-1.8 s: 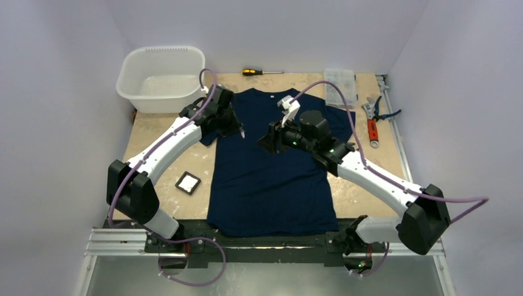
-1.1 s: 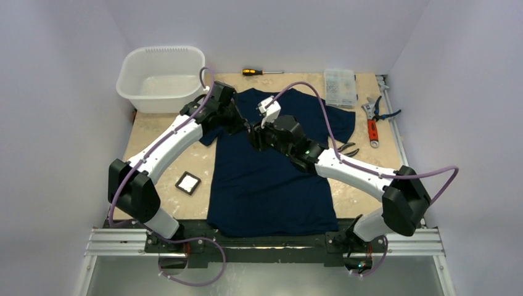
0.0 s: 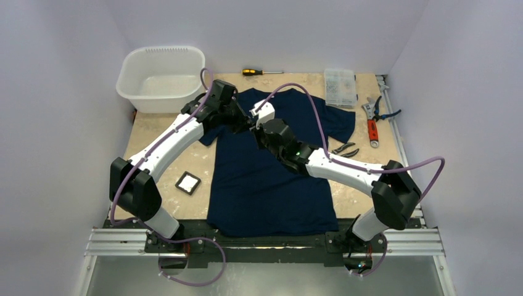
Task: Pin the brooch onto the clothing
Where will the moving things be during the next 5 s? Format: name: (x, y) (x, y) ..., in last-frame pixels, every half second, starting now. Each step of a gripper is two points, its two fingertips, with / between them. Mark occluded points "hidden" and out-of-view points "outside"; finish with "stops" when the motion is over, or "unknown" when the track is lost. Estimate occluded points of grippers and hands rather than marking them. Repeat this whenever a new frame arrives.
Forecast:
round orange brooch: (254, 124) (254, 124) (254, 124) (257, 126) (258, 122) (260, 118) (259, 109) (256, 102) (252, 101) stops
robot's left gripper: (254, 126)/(254, 126) (254, 126)/(254, 126) (253, 124)/(253, 124) (252, 118)/(255, 115) (244, 110)/(250, 105) (211, 105)/(218, 101) (229, 102)/(234, 100) (241, 100)/(243, 98) (243, 99)/(244, 98) (244, 102)/(245, 100) (246, 102)/(247, 102)
robot's right gripper: (255, 130)/(257, 129) (255, 130)/(255, 130) (255, 128)/(255, 128) (258, 130)/(258, 130) (260, 135)/(260, 135) (263, 121)/(263, 121) (265, 107)/(265, 107) (259, 103)/(259, 103) (256, 102)/(256, 102) stops

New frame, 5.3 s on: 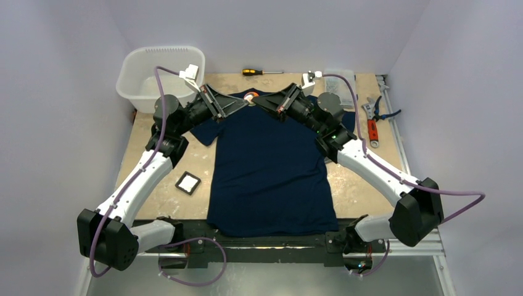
round orange brooch: (251, 98) (250, 100) (249, 107) (247, 115) (246, 116) (247, 115) (248, 115) (248, 114) (249, 113) (263, 103) (259, 97)
robot's left gripper: (246, 102)/(246, 102) (246, 101)/(246, 101) (244, 101)/(244, 101) (243, 121)/(243, 121) (242, 117)/(242, 117) (244, 118)/(244, 118) (244, 118)/(244, 118) (245, 117)/(245, 117) (245, 118)/(246, 112) (232, 110)/(240, 105) (222, 111)/(230, 110)
robot's right gripper: (255, 101)/(255, 101) (255, 101)/(255, 101) (258, 98)/(261, 104) (260, 97)/(262, 101) (256, 108)/(260, 114) (254, 113)/(256, 116) (252, 113)/(254, 116) (252, 113)/(253, 113) (255, 111)/(255, 111) (268, 102)/(268, 102) (262, 96)/(263, 96)

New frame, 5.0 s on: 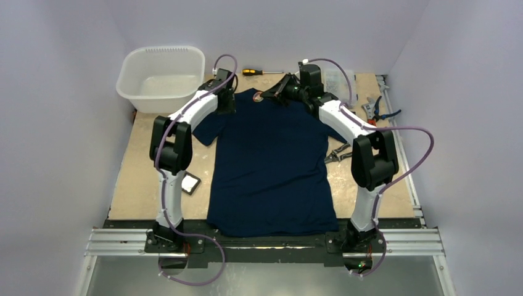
round orange brooch: (258, 96) (254, 98) (251, 98) (244, 102) (238, 111) (237, 110) (239, 111) (240, 112) (242, 112) stops
robot's right gripper: (262, 95)/(262, 95) (257, 97)/(257, 98) (254, 96)/(255, 97) (245, 101)/(245, 102) (240, 108)/(240, 108) (239, 110)/(239, 110) (240, 109)/(240, 109) (243, 110)/(243, 110) (245, 110)/(245, 111) (248, 109)/(248, 109) (248, 108)/(249, 108)

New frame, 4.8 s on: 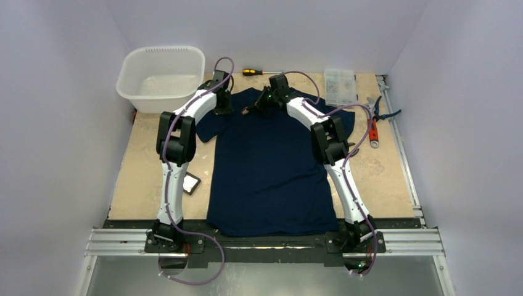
robot's left gripper: (228, 113)/(228, 113) (227, 114)/(227, 114) (226, 113)/(226, 113) (224, 114)/(224, 114) (219, 112)/(225, 112) (236, 106)/(239, 106) (237, 115)/(237, 115) (233, 112)/(233, 112) stops

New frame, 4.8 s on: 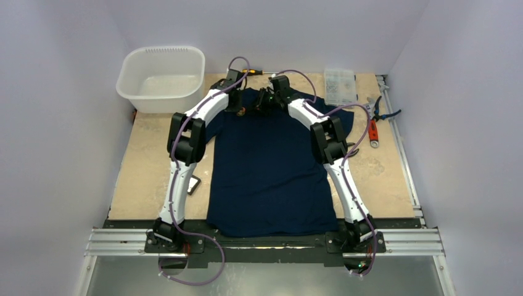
robot's left gripper: (235, 110)/(236, 110) (235, 109)/(235, 109) (235, 109)/(235, 109) (234, 106)/(234, 106) (244, 110)/(245, 110) (244, 111)/(244, 111) (245, 112)/(246, 112) (246, 112)/(247, 112) (245, 113)/(246, 113) (240, 100)/(241, 100) (217, 99)/(223, 99)
robot's right gripper: (245, 110)/(247, 112) (244, 110)/(246, 111) (245, 111)/(245, 111) (245, 111)/(245, 111) (245, 110)/(247, 111) (246, 109)/(249, 111) (251, 102)/(255, 105) (270, 100)/(274, 103) (282, 99)/(287, 101) (289, 92)/(297, 95) (302, 94)/(315, 96)

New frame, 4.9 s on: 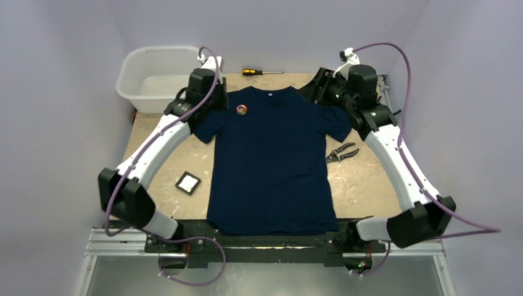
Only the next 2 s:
robot's left gripper: (222, 98)/(226, 99) (195, 112)/(204, 113) (180, 138)/(198, 138) (180, 140)/(197, 140) (183, 142)/(199, 142)
robot's right gripper: (300, 92)/(312, 94) (313, 112)/(329, 110) (319, 127)/(337, 125) (319, 137)/(338, 134) (322, 137)/(342, 133)

